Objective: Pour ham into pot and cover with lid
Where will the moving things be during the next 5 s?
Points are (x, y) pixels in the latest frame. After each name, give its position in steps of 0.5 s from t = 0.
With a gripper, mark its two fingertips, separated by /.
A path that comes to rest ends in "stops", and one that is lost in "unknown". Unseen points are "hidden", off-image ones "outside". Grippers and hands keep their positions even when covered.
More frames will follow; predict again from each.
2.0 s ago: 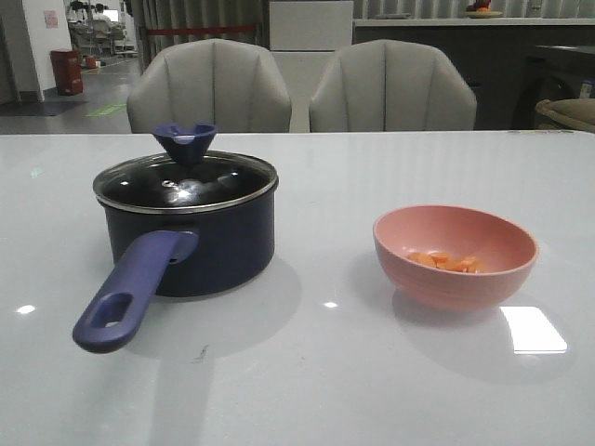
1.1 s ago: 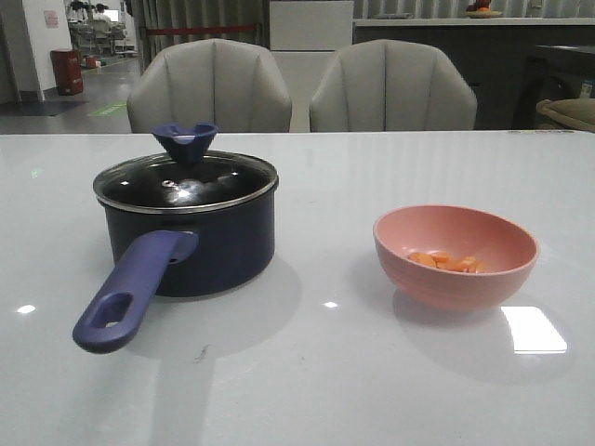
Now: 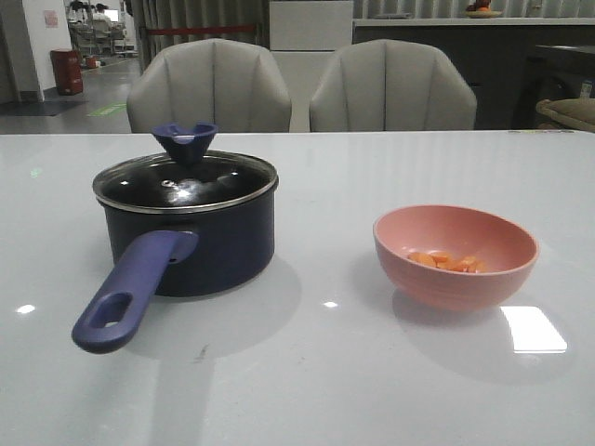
glass lid with blue knob: (185, 175) (185, 175) (185, 175) (185, 175) (185, 175) (185, 175) (185, 175) (166, 153) (113, 99) (39, 166) (11, 236)
left gripper: outside outside outside (87, 69)/(171, 72) (125, 110)/(207, 117) (141, 131)/(224, 136) (151, 151)/(229, 155) (136, 134)/(212, 139) (87, 77)/(167, 86) outside outside

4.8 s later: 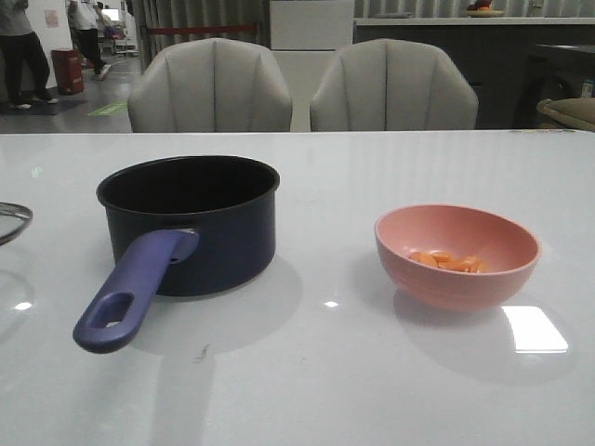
glass lid with blue knob: (9, 223) (14, 260) (15, 268) stops
left gripper: outside (0, 240)/(0, 245) (0, 228)/(1, 233) outside outside outside outside outside outside outside outside
right gripper: outside outside outside outside outside outside outside outside (563, 165)/(593, 177) (524, 209)/(568, 216) (495, 244)/(531, 248)

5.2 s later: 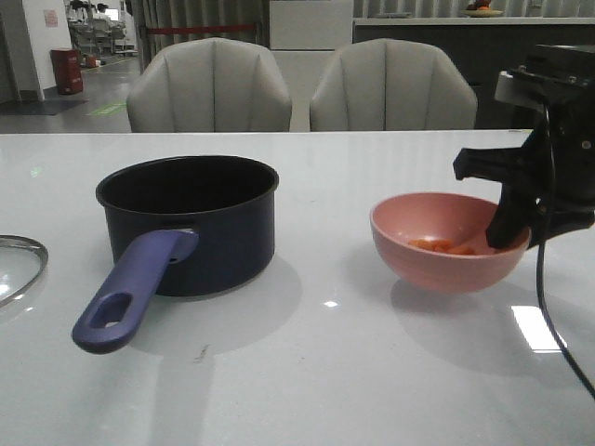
pink bowl: (450, 242) (310, 132) (197, 47) (190, 61) (182, 75) (196, 82) (297, 63) (427, 171) (448, 244) (454, 256) (454, 256)
orange ham slices: (441, 248) (306, 150) (199, 72) hidden hidden hidden hidden hidden hidden hidden hidden
right gripper: (496, 245)/(517, 251) (357, 132)/(377, 139) (243, 45)/(261, 54) (219, 67)/(238, 75) (196, 89)/(214, 96) (204, 100)/(222, 106) (336, 62)/(356, 70) (465, 166)/(486, 171) (480, 232)/(507, 236) (470, 228)/(516, 230) outside

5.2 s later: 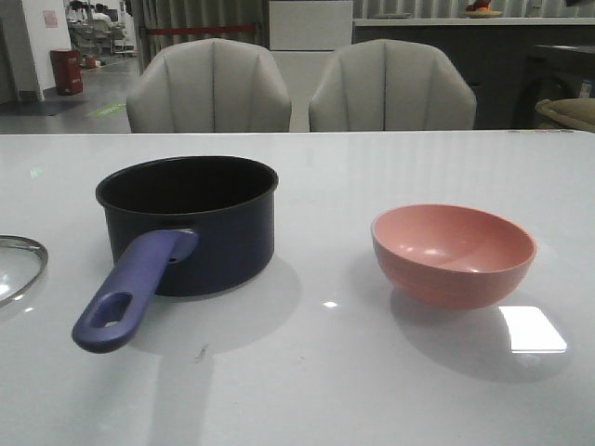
glass lid with blue knob: (15, 268) (15, 268) (15, 268) (15, 268) (15, 268) (15, 268) (16, 266) (17, 264) (24, 255) (97, 206) (169, 157)
left gripper: outside outside outside outside outside outside outside outside (3, 238)/(9, 243) (69, 187)/(103, 194) (136, 136)/(197, 144)

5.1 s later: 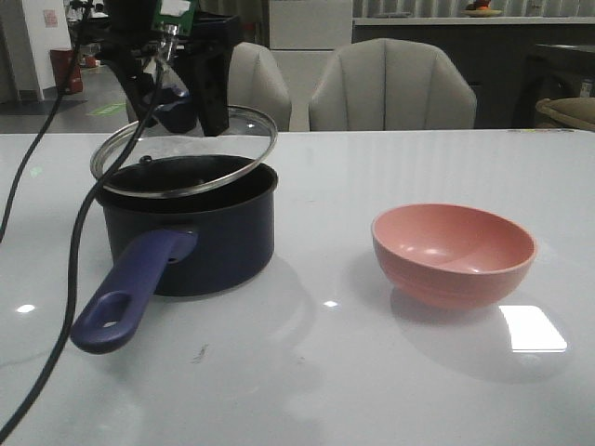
glass lid with blue knob: (183, 147) (183, 156) (183, 165) (183, 175) stops
left gripper: (149, 125)/(216, 135) (153, 106)/(220, 114) (157, 87)/(225, 93) (161, 68)/(230, 72) outside outside outside outside outside outside outside

